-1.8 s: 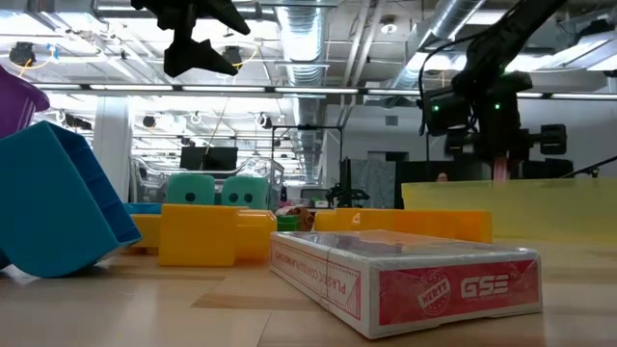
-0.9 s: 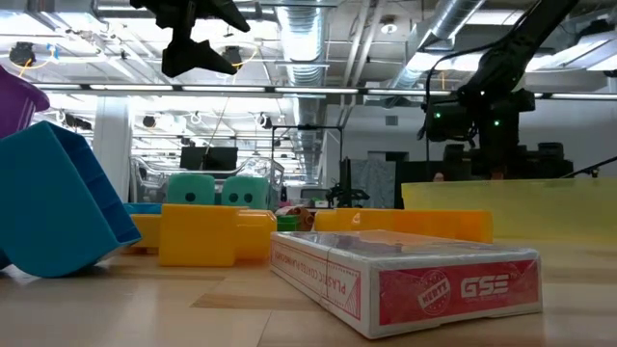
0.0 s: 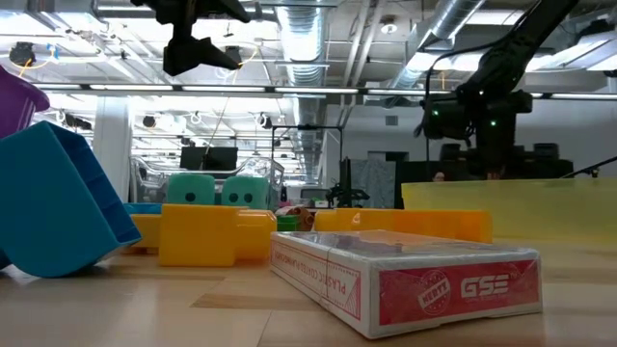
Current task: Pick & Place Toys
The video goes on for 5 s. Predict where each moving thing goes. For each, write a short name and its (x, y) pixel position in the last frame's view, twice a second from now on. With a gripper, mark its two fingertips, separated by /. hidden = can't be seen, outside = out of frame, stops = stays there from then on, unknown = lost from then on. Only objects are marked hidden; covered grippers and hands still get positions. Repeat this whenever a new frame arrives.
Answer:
robot's left gripper: (238, 67)/(249, 24) (238, 66)/(249, 21) (238, 66)/(249, 23) (267, 35)/outside outside outside outside outside outside outside outside
robot's right gripper: (487, 184)/(498, 185) (480, 183)/(501, 185) (472, 170)/(497, 171) (454, 117)/(476, 122) (453, 75)/(471, 90) (446, 61)/(462, 79) (446, 58)/(461, 78) (443, 64)/(459, 83) stops

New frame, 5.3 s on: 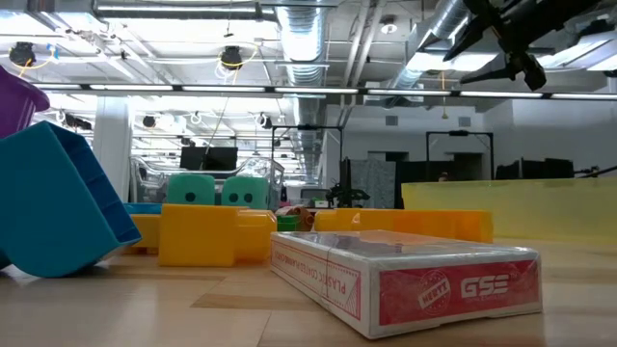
small brown toy: (295, 219) (295, 219) (295, 219) (295, 219) (295, 219) (295, 219) (299, 205) (310, 171) (321, 137) (328, 117) hidden
robot's left gripper: outside outside outside (303, 64)/(300, 48) (291, 150)/(269, 151) (304, 158)/(284, 164) (310, 202)/(280, 214) (291, 222)/(272, 228) (292, 210)/(279, 214) (350, 47)/(352, 34) outside
robot's right gripper: (443, 62)/(459, 81) (445, 59)/(460, 78) (445, 60)/(460, 80) (444, 61)/(460, 80) (445, 61)/(460, 80) (445, 61)/(460, 80) (444, 61)/(460, 80) (445, 63)/(461, 82) (441, 59)/(456, 79) outside/(422, 25) outside

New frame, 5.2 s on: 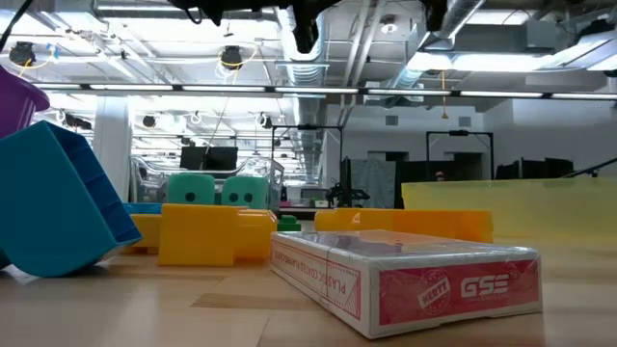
small brown toy: hidden hidden hidden hidden hidden (445, 43) (533, 119) (578, 164) (590, 182) (600, 199) (604, 212)
robot's left gripper: outside outside outside outside (356, 23)/outside (337, 32)/outside (323, 3)/outside (320, 9)/outside stops
robot's right gripper: outside outside outside outside outside (425, 51)/(430, 66) (514, 121)/(528, 127) (546, 166)/(565, 169) (556, 186)/(575, 185) (571, 200)/(592, 197) (569, 201)/(599, 197)

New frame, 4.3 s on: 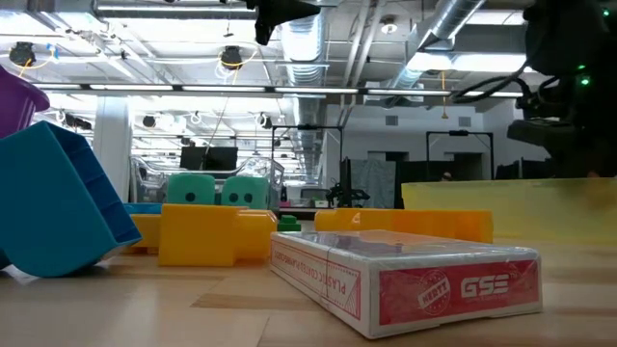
small brown toy: (598, 194) (603, 206) (607, 219) stops
robot's left gripper: (320, 10)/outside (320, 10)/outside (320, 10)/outside (316, 20)/(322, 1) (316, 20)/(322, 1) (316, 20)/(322, 1) (312, 8)/outside outside outside (144, 23)/outside (111, 130)/(23, 69)
robot's right gripper: (568, 199)/(588, 196) (570, 201)/(598, 197) (549, 184)/(579, 181) (480, 108)/(501, 114) (471, 73)/(490, 84) (463, 36)/(479, 52) (464, 34)/(480, 50) (464, 33)/(480, 49) (473, 19)/(485, 36) (490, 7)/(498, 26) (495, 7)/(503, 26)

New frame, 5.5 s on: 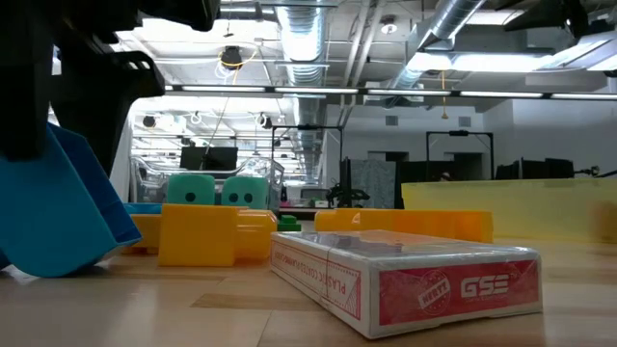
blue building block: (56, 200) (124, 148) (193, 95) (333, 42) hidden hidden hidden hidden hidden hidden hidden
robot's left gripper: (100, 180)/(35, 160) (63, 175)/(25, 162) (175, 96)/(167, 70) (330, 41)/(337, 24) outside outside outside outside outside outside outside
robot's right gripper: (495, 9)/(503, 27) (496, 10)/(504, 28) (496, 10)/(503, 28) (496, 10)/(503, 28) outside outside outside outside outside outside outside

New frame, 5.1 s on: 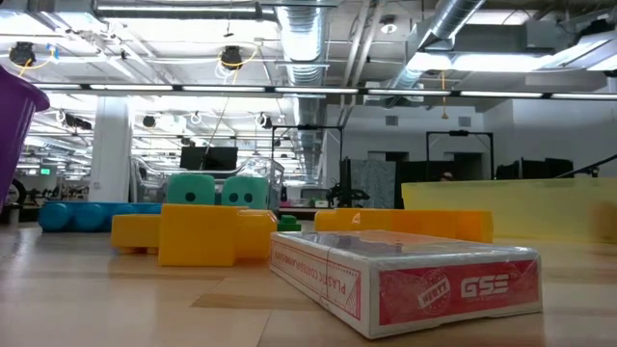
blue building block: hidden (445, 68) (506, 124) (551, 172) (558, 191) (563, 206) (562, 210) stops
robot's right gripper: outside outside/(396, 8) (495, 122)/(508, 125) (549, 181)/(566, 178) (540, 180)/(548, 174) (560, 207)/(570, 201) (553, 207)/(564, 201) (544, 211)/(562, 204) (557, 209)/(572, 204) (548, 211)/(571, 204) (543, 211)/(571, 204)

